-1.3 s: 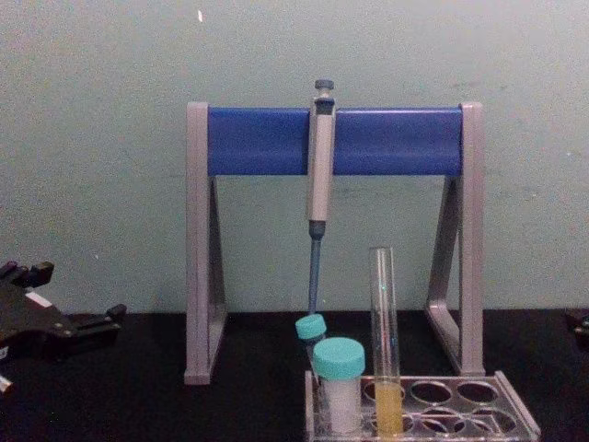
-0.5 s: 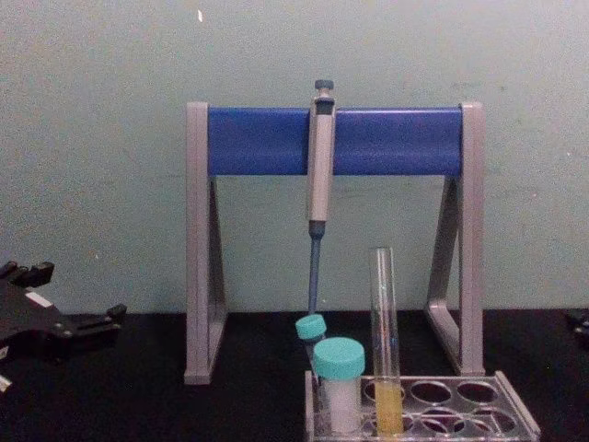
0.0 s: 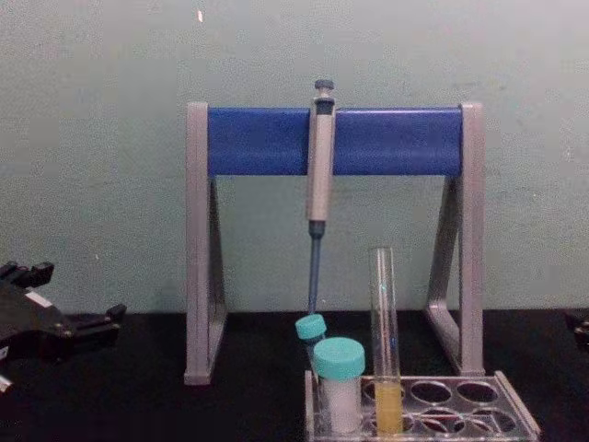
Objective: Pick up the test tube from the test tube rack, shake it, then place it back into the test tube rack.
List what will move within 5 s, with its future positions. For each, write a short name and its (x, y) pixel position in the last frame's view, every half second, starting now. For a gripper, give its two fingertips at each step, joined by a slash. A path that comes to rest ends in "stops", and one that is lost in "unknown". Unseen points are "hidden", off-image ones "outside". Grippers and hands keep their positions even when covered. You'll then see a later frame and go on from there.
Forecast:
robot's right gripper: (573, 316)/outside (573, 316)/outside (573, 316)/outside (577, 319)/outside (571, 327)/outside (481, 321)/(544, 291) (397, 318)/(455, 289) (366, 322)/(424, 298) (355, 318)/(413, 295) (354, 322)/(412, 299) (359, 319)/(407, 300)

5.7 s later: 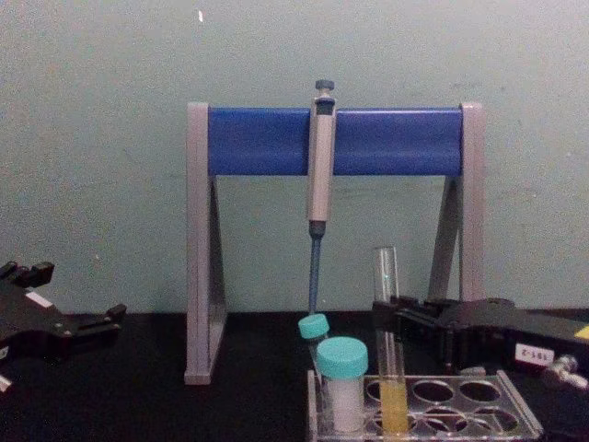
glass test tube with yellow liquid: (391, 354) (391, 354) (391, 347) (400, 326) (414, 238) (425, 202) (450, 202) (484, 240) (407, 231) (433, 215) (422, 218)
robot's right gripper: (379, 312)/(393, 306) (379, 312)/(393, 306) (381, 304)/(394, 298) (390, 285)/(405, 278) (412, 179)/(427, 174) (424, 141)/(439, 137) (439, 148)/(454, 144) (481, 181)/(495, 176) (404, 173)/(418, 169) (430, 161)/(444, 158) (471, 174)/(486, 169)

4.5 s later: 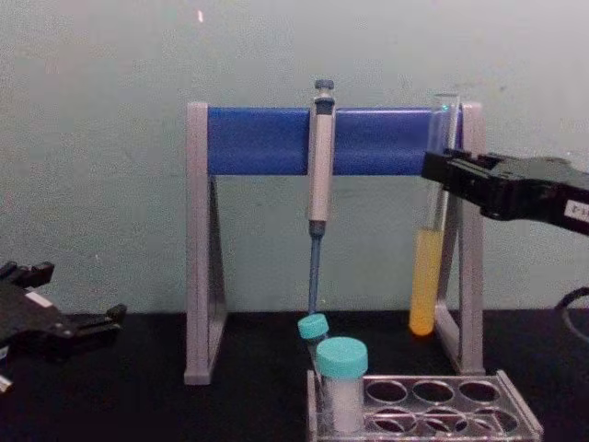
glass test tube with yellow liquid: (433, 215) (422, 218) (412, 221) (418, 226) (449, 234) (463, 245) (419, 208) (432, 192) (435, 195) (435, 201) (428, 236)
robot's right gripper: (430, 161)/(444, 158) (471, 174)/(486, 169) (420, 196)/(434, 192) (409, 157)/(424, 153) (446, 156)/(461, 151) (457, 186)/(472, 180) (416, 144)/(431, 141) (433, 141)/(448, 137) (436, 142)/(451, 138) (435, 145)/(450, 141) (427, 173)/(440, 169)

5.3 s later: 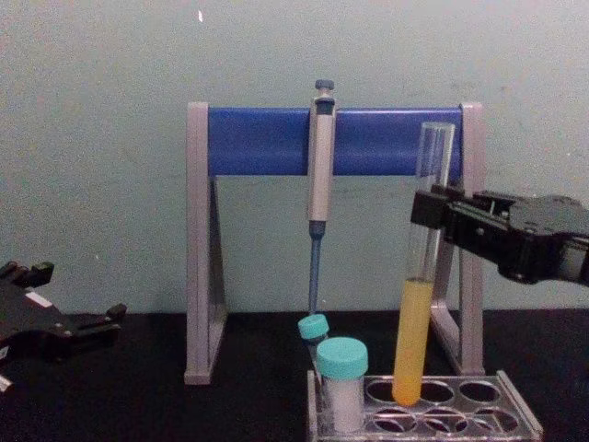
glass test tube with yellow liquid: (421, 263) (417, 290) (410, 296) (401, 308) (399, 331) (398, 345) (400, 353) (395, 356) (386, 355) stops
robot's right gripper: (420, 200)/(432, 194) (415, 229)/(427, 222) (407, 236)/(420, 229) (398, 249)/(410, 241) (391, 280)/(404, 272) (392, 306)/(405, 298) (393, 319)/(406, 311) (394, 321)/(407, 313) (385, 326)/(410, 311) (372, 334)/(422, 303) (369, 322)/(423, 288)

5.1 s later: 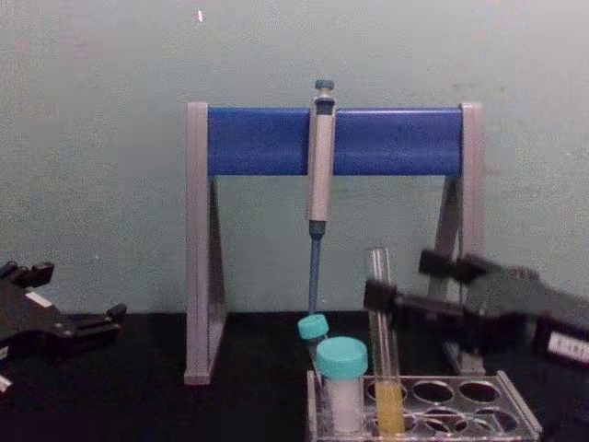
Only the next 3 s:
robot's right gripper: (369, 298)/(424, 265) (468, 162)/(544, 140) (542, 267)/outside (539, 365)/outside (536, 389)/outside stops

